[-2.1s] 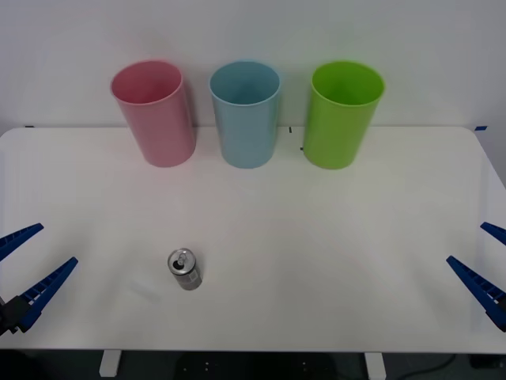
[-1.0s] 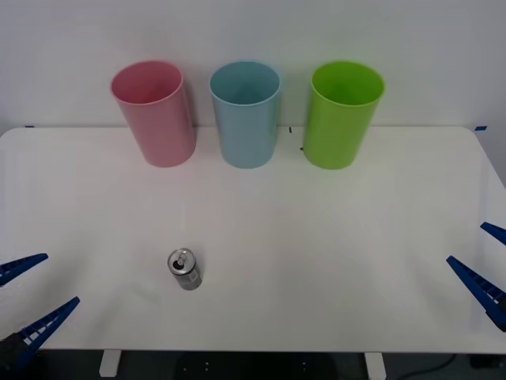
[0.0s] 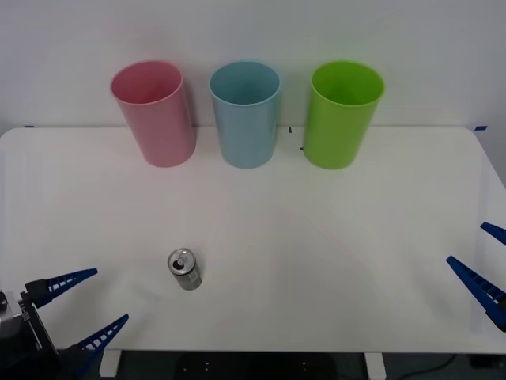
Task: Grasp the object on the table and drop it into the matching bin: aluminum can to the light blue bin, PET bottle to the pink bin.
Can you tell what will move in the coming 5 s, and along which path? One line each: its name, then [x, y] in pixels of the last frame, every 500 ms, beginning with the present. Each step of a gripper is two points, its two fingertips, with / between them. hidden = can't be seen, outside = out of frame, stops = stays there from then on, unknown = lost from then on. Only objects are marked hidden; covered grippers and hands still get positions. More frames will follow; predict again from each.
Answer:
aluminum can: [185, 269] [185, 269] [185, 269] [185, 269] [185, 269] [185, 269] [185, 269] [184, 267] [168, 254] [151, 241] [142, 218]
robot's left gripper: [127, 312]/[97, 270] [156, 306]/[125, 268] [170, 301]/[139, 268] [188, 291]/[156, 260] [204, 285]/[171, 255] [214, 276]/[180, 248] [209, 270]/[187, 252] [197, 261]/[194, 259] [190, 253]/[187, 251] [150, 234]/[147, 233] [160, 203]/[157, 201]

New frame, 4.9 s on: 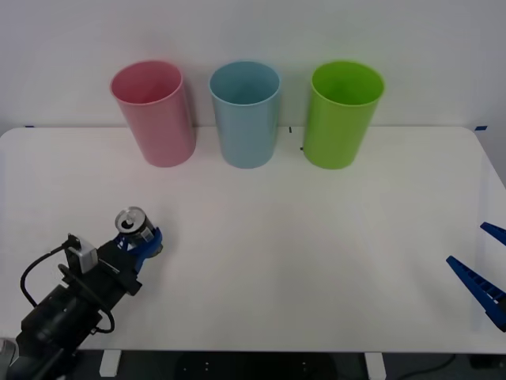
aluminum can: [139, 231] [151, 181] [164, 128] [177, 77] [195, 49] [216, 39] [238, 31] hidden hidden hidden hidden
robot's left gripper: [156, 217]/[153, 215] [166, 166]/[163, 165] [174, 119]/[171, 118] [187, 66]/[183, 66] [202, 39]/[199, 39] [233, 29]/[230, 29] [250, 21]/[246, 21] [257, 23]/[242, 21] [273, 24]/[227, 20] [271, 27]/[226, 23] [245, 44]/[202, 40]

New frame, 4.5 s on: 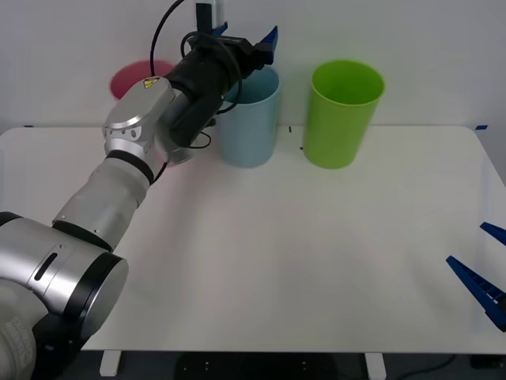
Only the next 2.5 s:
robot's left gripper: [271, 26]/[226, 22] [247, 42]/[205, 39] [214, 75]/[173, 68] [171, 122]/[129, 104] [121, 166]/[79, 138] [84, 204]/[41, 173]

